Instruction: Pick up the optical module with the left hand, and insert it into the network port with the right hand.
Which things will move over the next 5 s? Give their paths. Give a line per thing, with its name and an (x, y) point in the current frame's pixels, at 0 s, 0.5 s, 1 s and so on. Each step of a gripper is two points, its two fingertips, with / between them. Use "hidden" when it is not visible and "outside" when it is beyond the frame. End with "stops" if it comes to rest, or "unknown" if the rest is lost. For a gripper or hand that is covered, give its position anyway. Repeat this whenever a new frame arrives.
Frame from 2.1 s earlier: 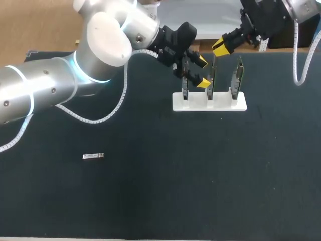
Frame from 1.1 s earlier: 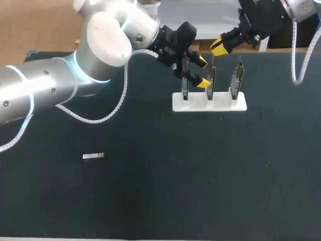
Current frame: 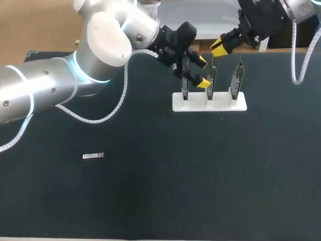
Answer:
silver optical module: (213, 57) (213, 58) (214, 59) (214, 59) (214, 59) (214, 60) (213, 64) (213, 67) stops
robot's right gripper: (214, 54)/(213, 51) (214, 56)/(213, 53) (213, 57)/(211, 49) (216, 51)/(213, 41) (213, 45)/(213, 45) (213, 49)/(213, 49) (213, 55)/(212, 55) (213, 59)/(213, 59) (213, 61)/(213, 61) (215, 47)/(215, 47) (238, 47)/(238, 47)

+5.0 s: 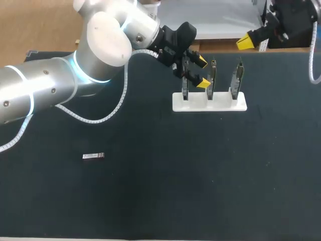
robot's left gripper: (205, 66)/(208, 85) (205, 66)/(208, 85) (205, 66)/(208, 85) (205, 66)/(208, 85) (205, 63)/(207, 82) (194, 45)/(197, 65) (162, 48)/(162, 73) (110, 77)/(111, 104) (85, 105)/(85, 133) (81, 130)/(79, 157) (90, 146)/(86, 173)
robot's right gripper: (238, 47)/(238, 47) (253, 51)/(252, 51) (255, 54)/(255, 54) (253, 56)/(252, 53) (256, 61)/(249, 48) stops

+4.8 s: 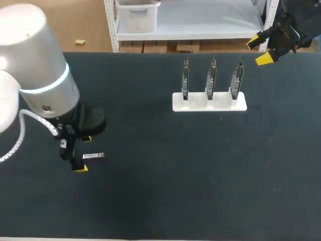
silver optical module: (93, 156) (93, 156) (93, 156) (93, 156) (94, 158) (99, 150) (100, 96) (121, 52) (149, 20) (182, 14) (199, 19)
robot's left gripper: (86, 141)/(83, 169) (88, 146)/(85, 174) (87, 148)/(84, 175) (88, 150)/(85, 175) (86, 158)/(85, 168) (87, 156)/(87, 159) (92, 103)/(93, 106) (106, 46)/(108, 50) (146, 25)/(147, 28) (185, 23)/(185, 26) (209, 27)/(209, 30)

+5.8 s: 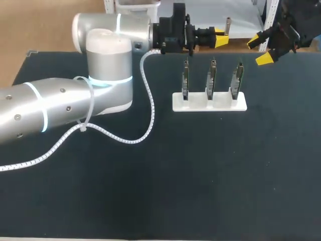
silver optical module: (228, 27) (234, 30) (240, 33) (245, 35) (246, 37) (246, 38) stops
robot's left gripper: (227, 37)/(228, 39) (237, 42)/(238, 45) (242, 45)/(243, 48) (243, 45)/(244, 48) (244, 48)/(245, 50) stops
robot's right gripper: (256, 62)/(249, 48) (256, 62)/(249, 48) (256, 62)/(249, 48) (256, 62)/(249, 48) (256, 62)/(249, 48) (256, 62)/(249, 48) (256, 62)/(249, 48) (256, 62)/(249, 48) (257, 60)/(251, 45) (257, 46)/(251, 31) (254, 46)/(247, 31)

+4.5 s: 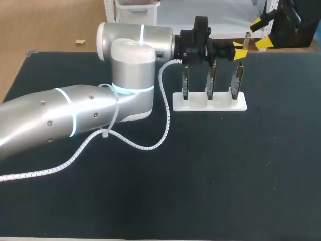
robot's left gripper: (245, 50)/(245, 53) (245, 50)/(245, 53) (245, 50)/(245, 53) (245, 50)/(245, 53) (244, 50)/(245, 53) (244, 49)/(246, 54) (241, 44)/(246, 62) (236, 49)/(241, 68) (232, 54)/(238, 73) (231, 57)/(236, 76) (231, 61)/(235, 79)
robot's right gripper: (257, 46)/(251, 31) (254, 46)/(247, 31) (250, 46)/(243, 31) (248, 45)/(240, 31) (245, 40)/(243, 37) stops

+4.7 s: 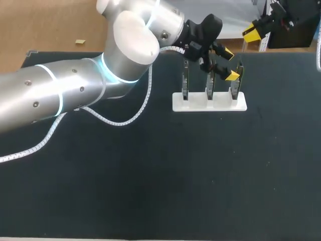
silver optical module: (245, 43) (246, 43) (246, 43) (246, 43) (246, 45) (246, 47) (245, 49) (245, 52) (244, 54) stops
robot's right gripper: (245, 40)/(243, 37) (245, 39)/(244, 37) (245, 39)/(244, 36) (245, 39)/(244, 37) (246, 39)/(245, 37) (245, 42)/(244, 40) (245, 45)/(243, 43) (244, 48)/(243, 45) (243, 50)/(242, 48) (242, 53)/(241, 51) (243, 53)/(241, 51)

